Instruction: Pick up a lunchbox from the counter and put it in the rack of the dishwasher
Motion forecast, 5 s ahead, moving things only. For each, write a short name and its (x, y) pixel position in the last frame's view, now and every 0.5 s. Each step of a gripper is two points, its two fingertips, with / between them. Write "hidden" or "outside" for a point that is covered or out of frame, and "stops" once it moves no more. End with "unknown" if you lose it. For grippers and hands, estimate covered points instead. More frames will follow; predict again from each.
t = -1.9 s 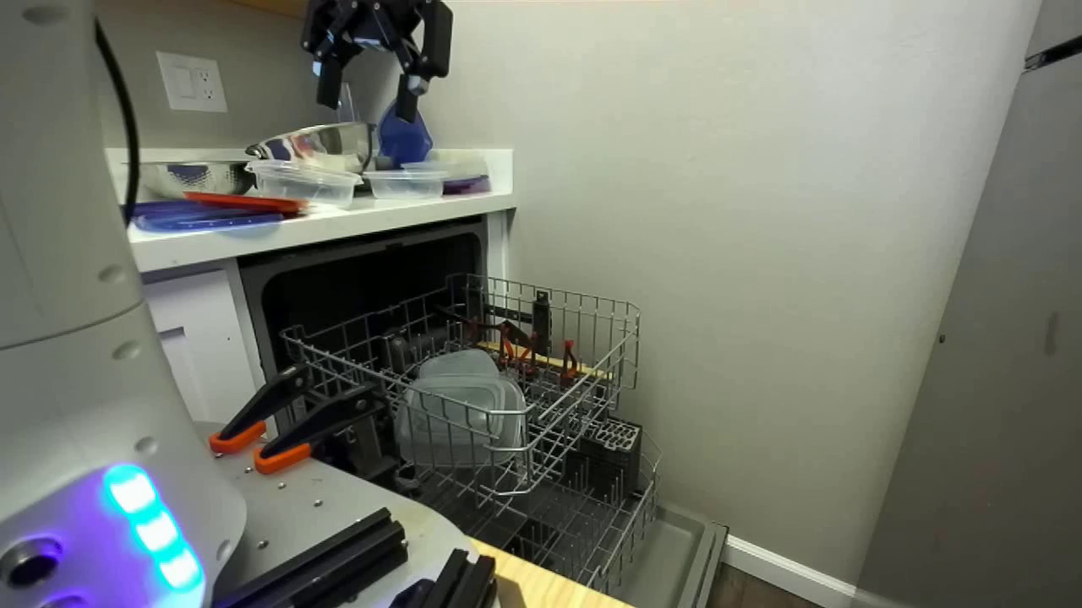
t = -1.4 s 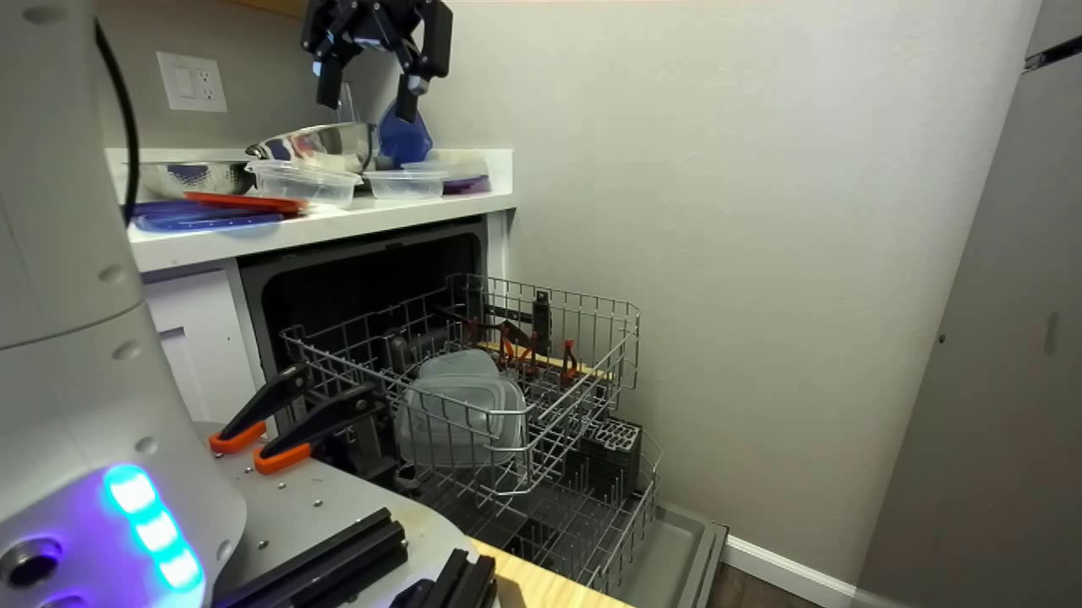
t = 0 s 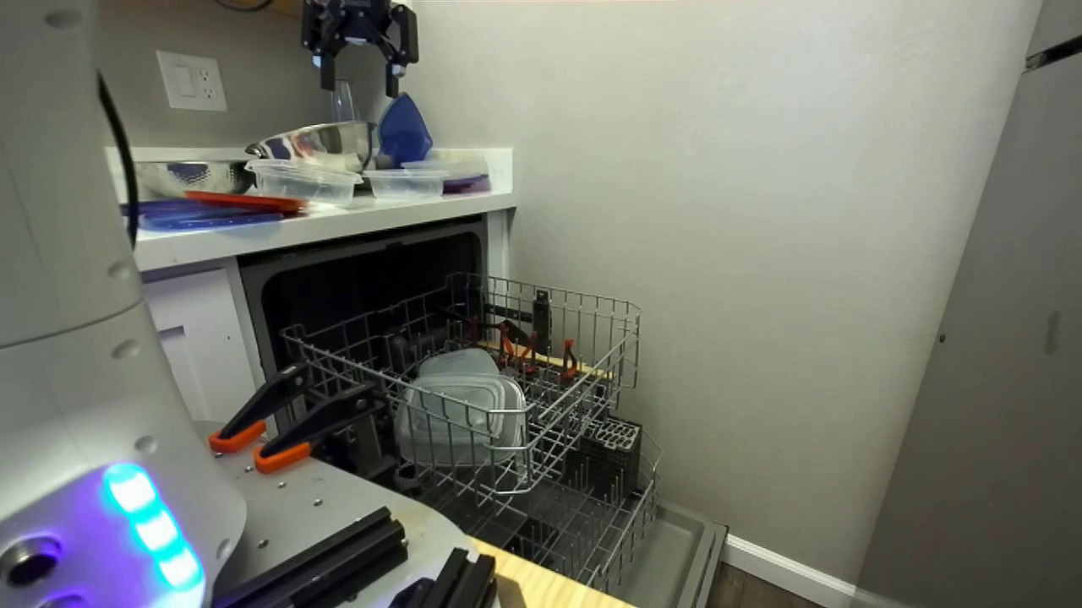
gripper: (390, 99)/(332, 93) (360, 120)/(315, 97) (357, 138)/(321, 104) (356, 138)/(320, 103) (354, 172)/(323, 132) (355, 191)/(331, 145) (340, 193)/(319, 145) (328, 176)/(311, 125) (321, 168)/(308, 117) (327, 174)/(315, 125) (332, 180)/(319, 132)

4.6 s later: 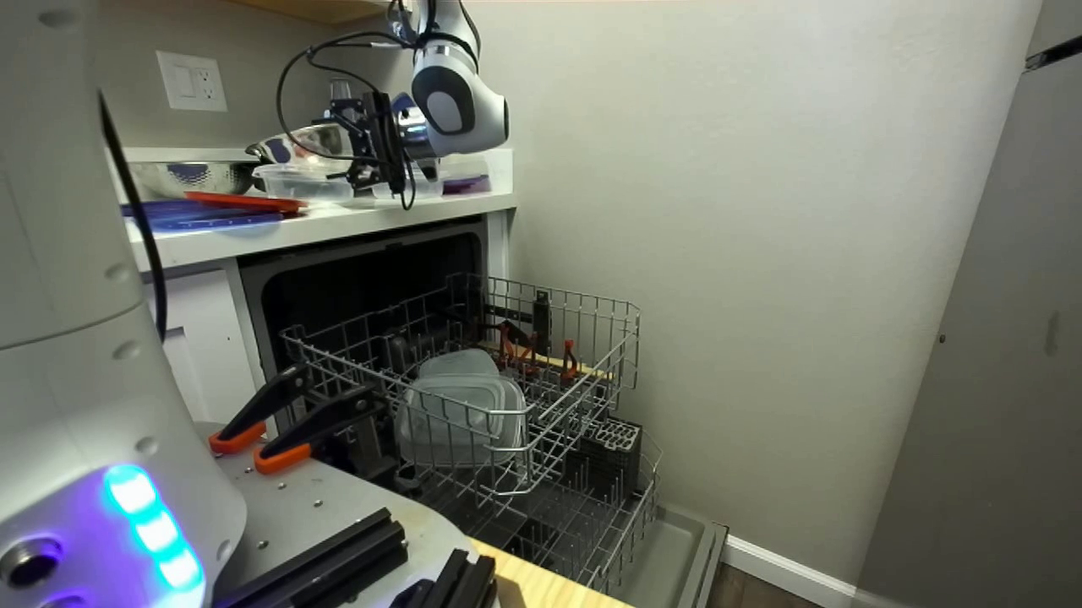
clear plastic lunchbox: (304, 184) (303, 182) (302, 179) (301, 177) (302, 175) (308, 145) (336, 167) (364, 189) (396, 208) (423, 210) (426, 212)
gripper: (327, 177)/(314, 127) (334, 179)/(321, 132) (330, 171)/(323, 144) (329, 162)/(327, 156) (330, 161)/(328, 154) (340, 114)/(336, 107) (360, 90)/(354, 84) (362, 125)/(355, 122) (394, 160)/(387, 161) (413, 163)/(407, 164) (413, 164)/(407, 166)

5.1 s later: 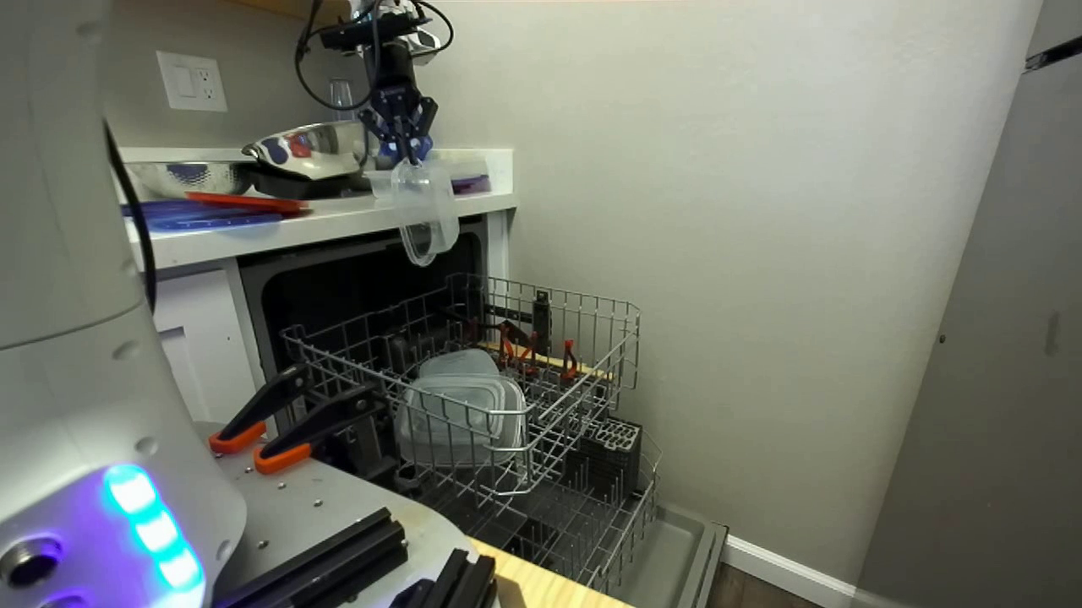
clear plastic lunchbox: (426, 213) (427, 214) (443, 229) (456, 226) (456, 225) (456, 223) (459, 224) (466, 228) (504, 254) (529, 266) (535, 257)
gripper: (414, 164)/(407, 166) (414, 165)/(407, 167) (425, 191)/(419, 193) (431, 186)/(425, 189) (430, 186)/(425, 190) (430, 188)/(425, 192) (430, 188)/(424, 192) (438, 196)/(433, 200) (482, 226)/(477, 230) (496, 234)/(491, 238) (506, 228)/(501, 233)

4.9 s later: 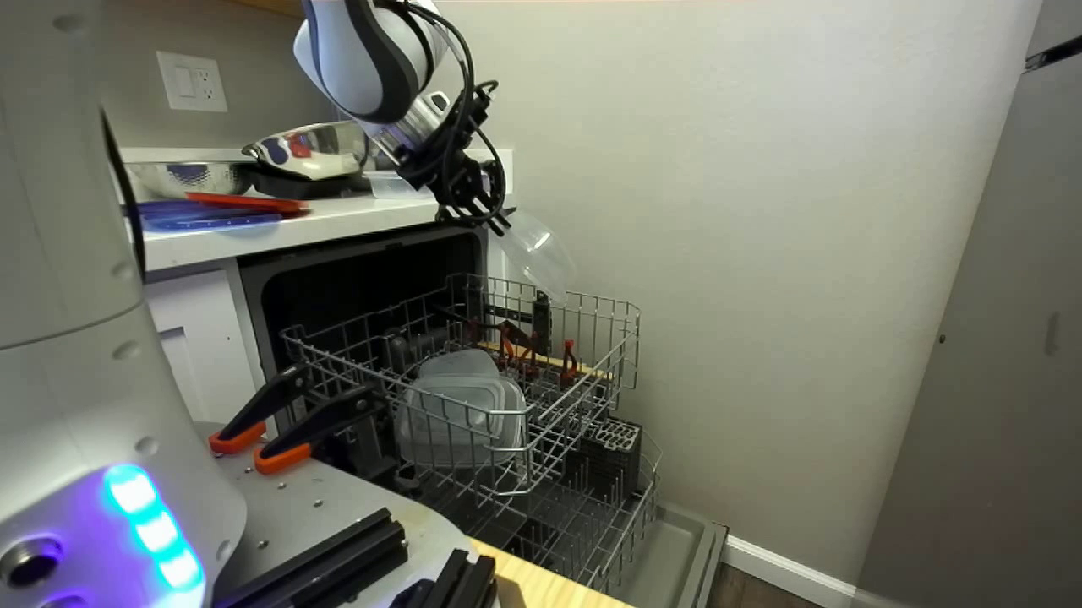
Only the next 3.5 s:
clear plastic lunchbox: (536, 257) (535, 258) (549, 282) (559, 315) (557, 317) (542, 344) (549, 355) (551, 386)
gripper: (507, 228)/(502, 233) (505, 228)/(500, 233) (518, 251)/(514, 255) (530, 292)/(526, 296) (530, 290)/(526, 295) (518, 321)/(515, 326) (529, 331)/(526, 335) (536, 322)/(527, 341)

